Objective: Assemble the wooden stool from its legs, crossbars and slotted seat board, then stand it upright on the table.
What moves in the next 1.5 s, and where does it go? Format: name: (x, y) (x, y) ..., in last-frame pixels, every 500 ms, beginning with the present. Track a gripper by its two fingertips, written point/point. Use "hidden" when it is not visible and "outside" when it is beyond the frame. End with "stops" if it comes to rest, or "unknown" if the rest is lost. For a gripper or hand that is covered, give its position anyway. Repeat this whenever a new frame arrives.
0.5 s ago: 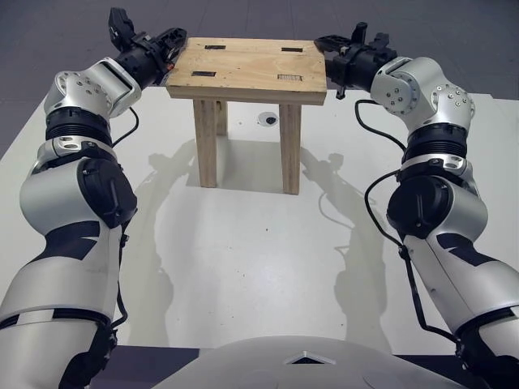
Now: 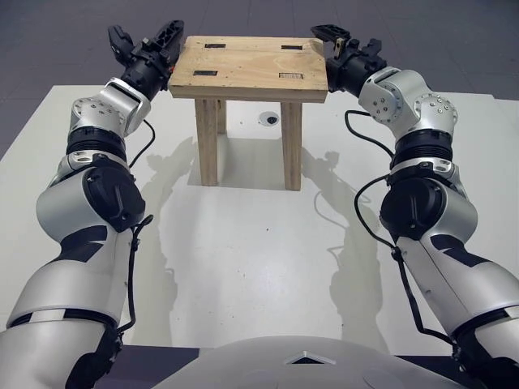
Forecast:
left gripper: (181, 21)/(183, 62) (101, 0)/(96, 37) (81, 13)/(44, 47) (70, 20)/(13, 53)
right gripper: (311, 29)/(308, 66) (419, 23)/(427, 61) (455, 30)/(482, 64) (476, 35)/(515, 66)

